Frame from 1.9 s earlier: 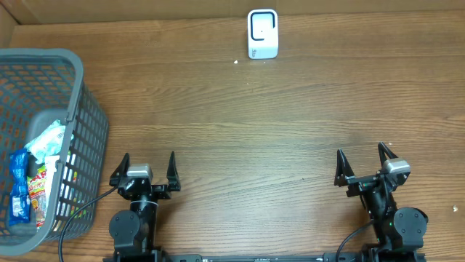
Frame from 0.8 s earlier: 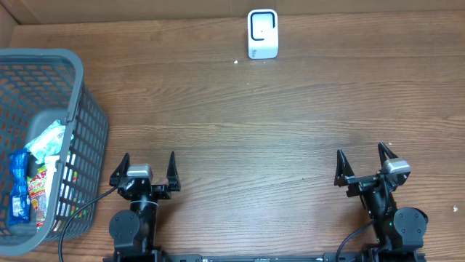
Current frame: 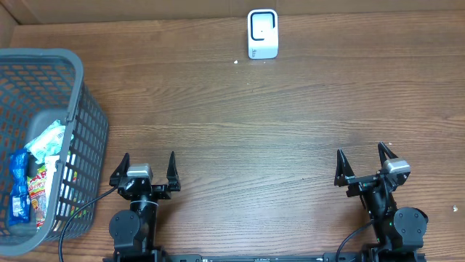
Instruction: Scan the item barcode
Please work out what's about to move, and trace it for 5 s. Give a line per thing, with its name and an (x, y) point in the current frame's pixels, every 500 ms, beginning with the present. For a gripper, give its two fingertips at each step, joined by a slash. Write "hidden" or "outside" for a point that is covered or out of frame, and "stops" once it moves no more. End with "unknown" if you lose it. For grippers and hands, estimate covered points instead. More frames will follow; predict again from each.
robot's left gripper: (130, 154)/(169, 153) (131, 153)/(169, 152) (131, 153)/(170, 152) (124, 144)/(167, 145) (130, 109)/(172, 113) (118, 78)/(163, 79) (89, 98)/(135, 86) outside/(23, 125) (3, 187)/(24, 145) (36, 194)/(60, 170) (45, 205)/(70, 184)
robot's right gripper: (340, 150)/(378, 144) (340, 150)/(378, 143) (337, 151)/(375, 141) (341, 150)/(381, 137) (337, 128)/(377, 114) (340, 95)/(378, 89) (328, 90)/(362, 89) (326, 91)/(359, 91) (326, 94)/(359, 95) (326, 98)/(359, 99) (326, 99)/(359, 101)

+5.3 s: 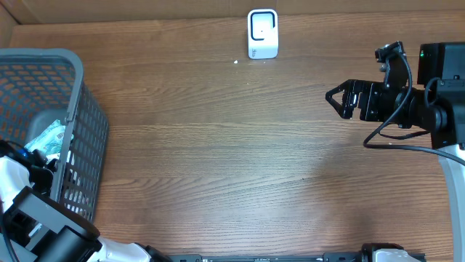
white tube with gold cap: (54, 186) (44, 157) (78, 87) (166, 56) (204, 90) (243, 125) (264, 143) stops
robot's left gripper: (69, 189)/(74, 184) (63, 174)/(63, 174) (44, 62)/(44, 62) (210, 76)/(210, 76) (245, 120)/(245, 120) (252, 138)/(281, 139) (207, 80)/(239, 73) (21, 119)/(44, 87) (44, 179)/(62, 149) (37, 206)/(51, 177) (34, 217)/(57, 192)
robot's right gripper: (327, 97)/(360, 99) (328, 89)/(362, 92) (328, 88)/(362, 91) (328, 89)/(361, 93) (328, 92)/(361, 96) (329, 92)/(362, 96) (329, 92)/(363, 96) (329, 93)/(363, 96) (324, 94)/(356, 100) stops

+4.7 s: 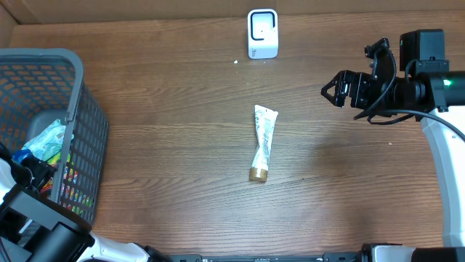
green Haribo candy bag: (57, 186) (57, 183) (64, 172) (44, 153) (17, 99) (135, 96) (214, 134) (226, 152) stops
robot's left gripper: (31, 205)/(51, 180) (39, 215)/(58, 194) (62, 188)/(62, 188) (30, 158)/(30, 157) outside (112, 90)/(112, 90) (216, 133)/(217, 133) (204, 111)/(238, 108) (84, 76)/(129, 56) outside/(10, 104) (30, 155)/(48, 120)

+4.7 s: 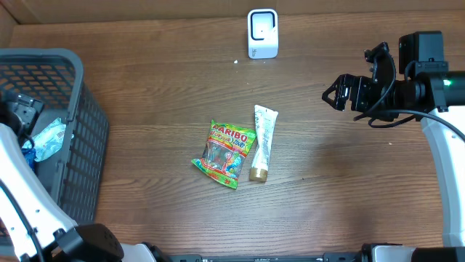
teal wipes packet: (48, 141) (48, 141) (48, 141) (48, 141) (40, 131) (100, 115) (162, 126) (181, 145) (185, 148) stops
robot's left gripper: (11, 156)/(29, 115) (28, 148)/(52, 117) (34, 137)/(65, 126) (58, 141)/(58, 141) (46, 123)/(46, 122) (28, 61)/(28, 60) (180, 118)/(180, 118) (163, 80)/(193, 74) outside/(39, 96) (15, 149)/(42, 127) (40, 168)/(65, 160)

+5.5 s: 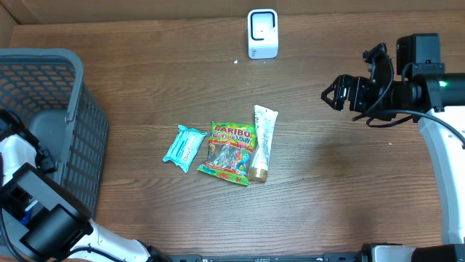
blue cookie pack: (31, 189) (35, 173) (36, 131) (75, 105) (192, 117) (289, 129) (301, 139) (308, 145) stops
robot's left gripper: (14, 180)/(41, 170) (35, 171)/(36, 171) (41, 108)/(41, 108) (5, 65)/(6, 65) (165, 48)/(165, 48) (301, 112)/(302, 112) (305, 114)/(337, 105) (223, 40)/(267, 39) (155, 41)/(200, 36) stops
robot's right gripper: (322, 98)/(355, 105) (322, 95)/(354, 102) (322, 95)/(354, 101) (322, 95)/(354, 102) (347, 81)/(376, 93) (382, 83)/(409, 102) (380, 87)/(409, 107) (345, 90)/(374, 98) (299, 108)/(313, 109) (304, 116)/(306, 116) (304, 124)/(306, 125)

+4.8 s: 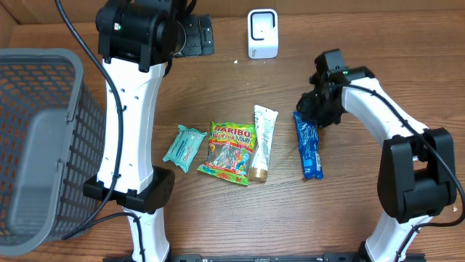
blue cookie pack: (308, 145) (308, 145) (338, 153) (353, 164) (355, 167) (355, 167) (355, 167) (352, 148) (353, 145) stops
robot's right gripper: (305, 121)/(307, 121) (301, 124)/(307, 125) (323, 123)/(343, 131) (333, 123)/(365, 134) (308, 143)/(332, 147) (329, 151)/(358, 158) (319, 186)/(343, 197) (309, 150)/(329, 160) (309, 120)/(333, 126) (320, 135)/(347, 133) (308, 138)/(328, 135)

